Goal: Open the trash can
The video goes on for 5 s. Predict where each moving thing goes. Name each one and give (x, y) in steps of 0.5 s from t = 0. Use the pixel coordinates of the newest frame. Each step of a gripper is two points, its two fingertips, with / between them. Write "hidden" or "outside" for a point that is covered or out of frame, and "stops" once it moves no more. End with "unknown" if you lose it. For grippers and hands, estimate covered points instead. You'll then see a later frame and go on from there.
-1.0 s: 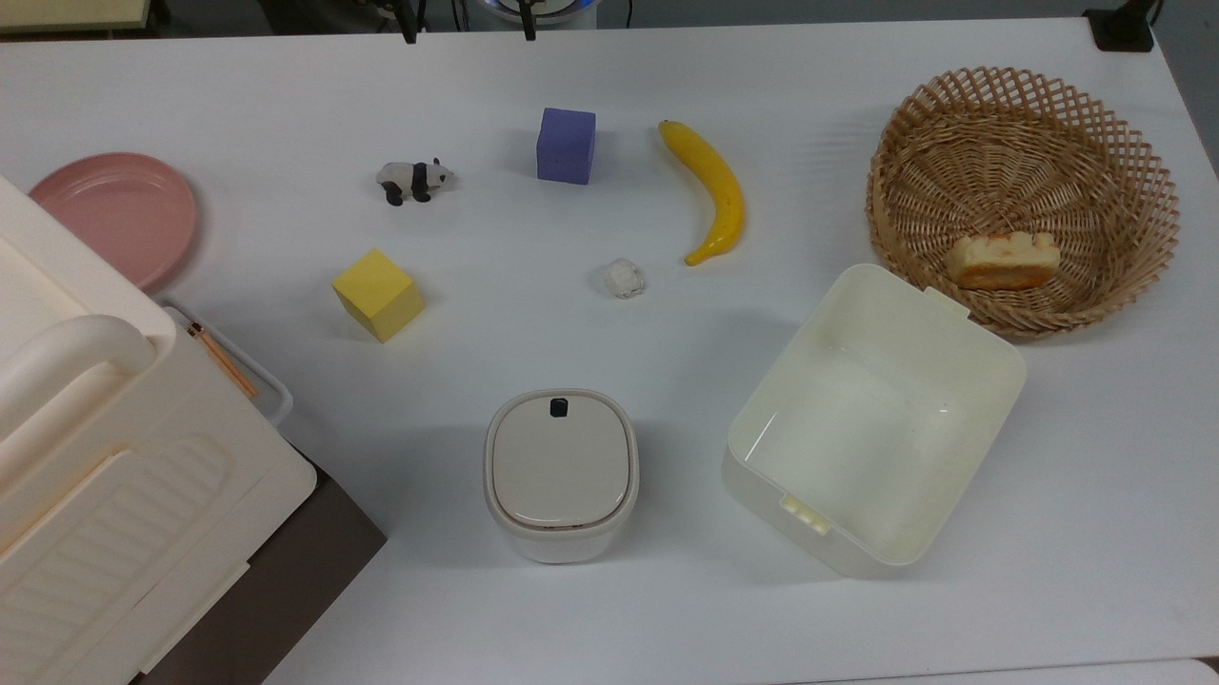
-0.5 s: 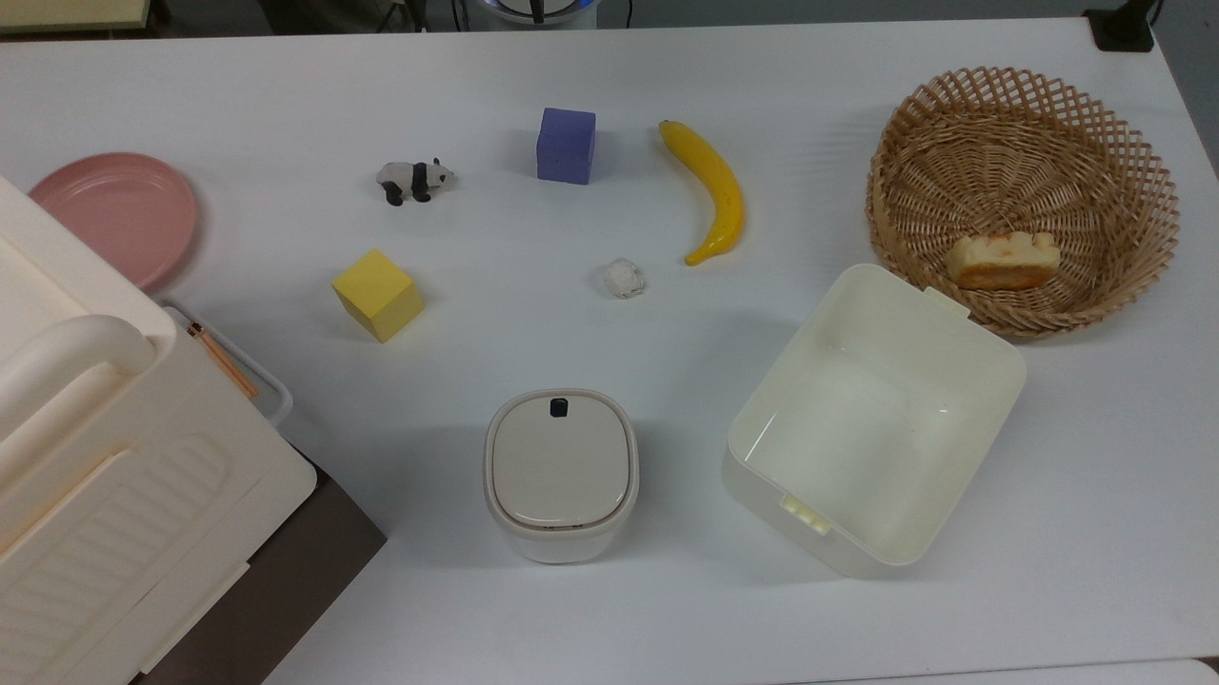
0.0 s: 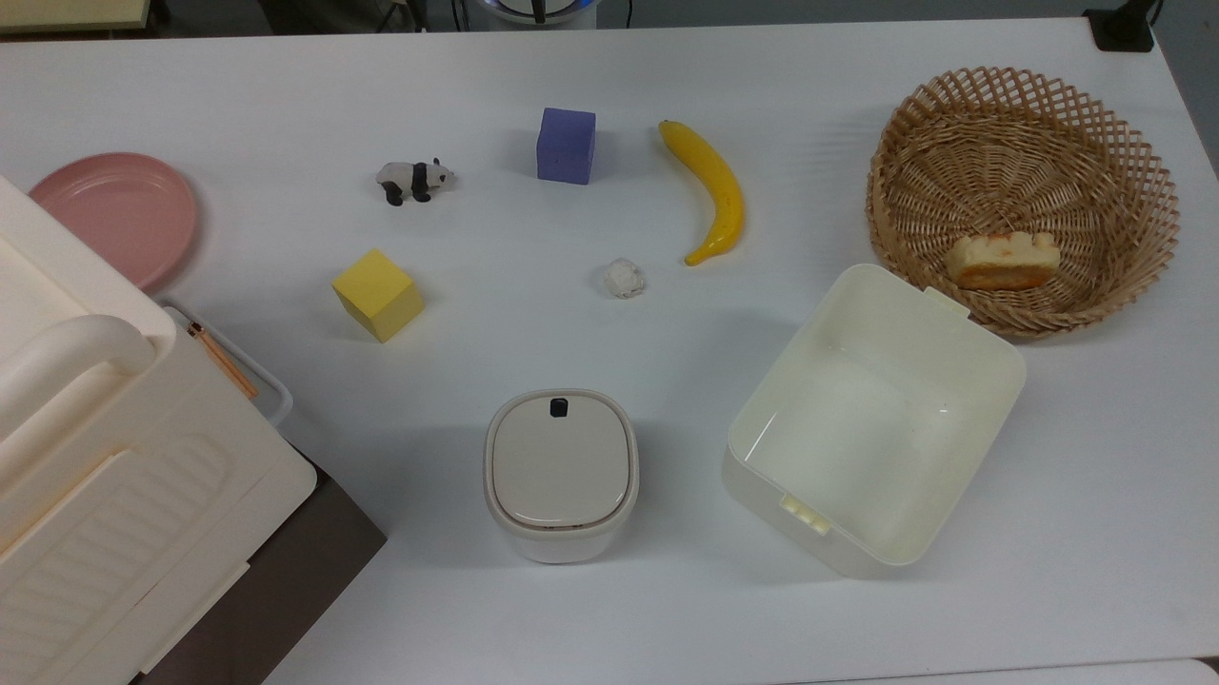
gripper: (430, 24)/(536, 20) (431, 25)/(538, 20) (439, 25)/(546, 20) (416, 24)/(522, 23) (426, 110)/(501, 109) (469, 245)/(516, 244) (509, 350)/(534, 350) (534, 384)/(550, 384) (560, 419)/(573, 419) stops

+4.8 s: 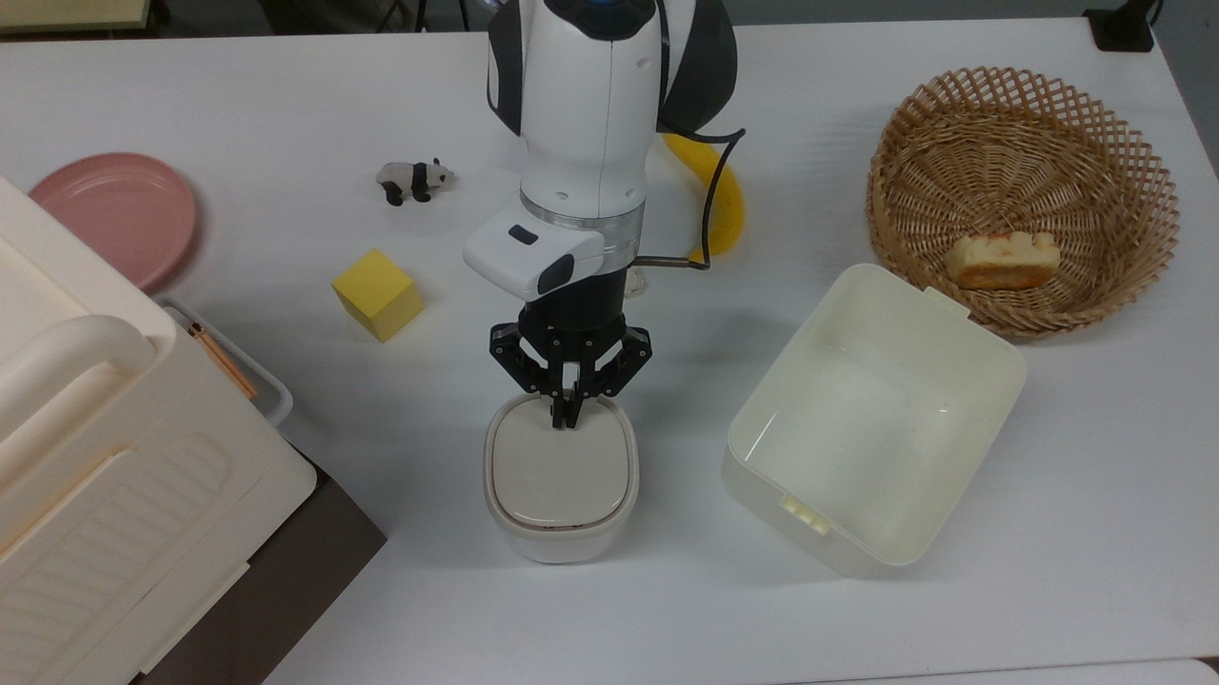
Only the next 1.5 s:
white trash can lid: (560, 460) (560, 483) stops
gripper: (562, 423)/(573, 423) (546, 358)/(563, 360) (531, 131)/(604, 133) (477, 36)/(583, 37)

